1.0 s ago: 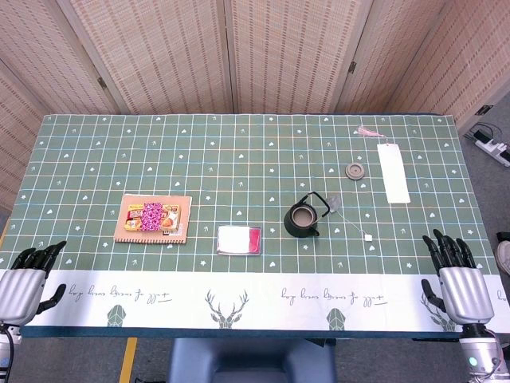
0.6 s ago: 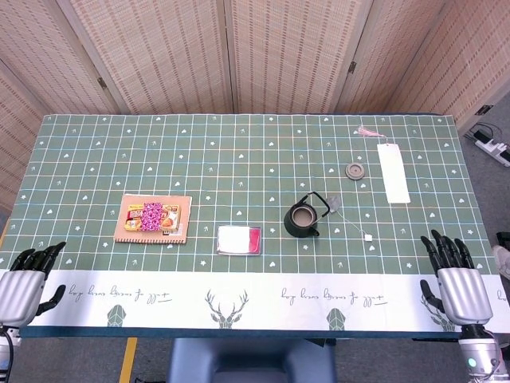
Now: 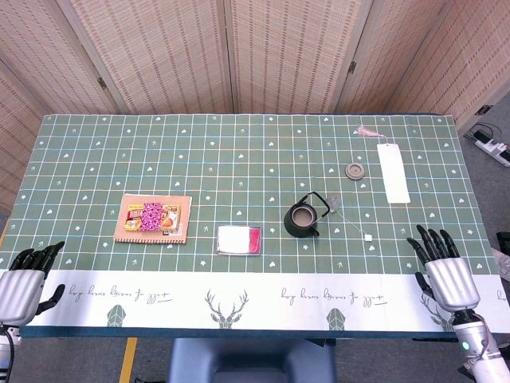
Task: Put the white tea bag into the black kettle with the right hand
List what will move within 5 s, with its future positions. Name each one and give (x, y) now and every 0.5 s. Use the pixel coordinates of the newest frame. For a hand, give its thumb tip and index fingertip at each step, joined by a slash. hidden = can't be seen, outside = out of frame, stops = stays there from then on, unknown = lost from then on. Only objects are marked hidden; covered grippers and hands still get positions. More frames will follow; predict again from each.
white tea bag: (334, 203) (334, 203) (334, 203) (334, 203) (334, 203) (334, 203) (334, 203) (334, 203) (334, 203) (335, 211) (339, 251)
right hand: (418, 274)/(408, 239) (390, 267)/(382, 248) (390, 255)/(382, 237) (383, 250)/(377, 232) (377, 246)/(371, 231) (370, 243)/(366, 231) (370, 243)/(367, 233) (370, 243)/(369, 236) (372, 241)/(371, 236) (369, 233)/(368, 228) (353, 221)/(352, 215)

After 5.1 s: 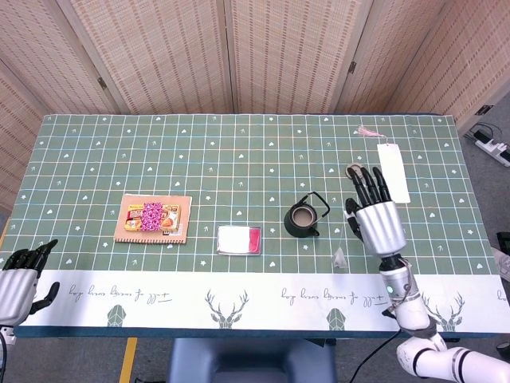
white tea bag: (339, 259) (317, 232) (311, 222) (310, 207) (305, 211) (300, 216) hidden hidden hidden (300, 219) (300, 219)
left hand: (57, 282)/(57, 240) (56, 282)/(54, 239) (54, 282)/(53, 238) (53, 282)/(51, 238) (51, 281)/(48, 237) (47, 281)/(44, 237) (45, 280)/(41, 236) (43, 280)/(38, 237) (44, 280)/(41, 237) (51, 280)/(50, 237) (59, 281)/(60, 239)
right hand: (350, 219)/(348, 212) (339, 203)/(337, 196) (327, 195)/(326, 189) (321, 192)/(319, 187) (310, 196)/(308, 190) (297, 206)/(295, 199) (294, 215)/(292, 209) (290, 229)/(282, 218) (316, 241)/(301, 211) (388, 258)/(382, 216) (441, 278)/(446, 233)

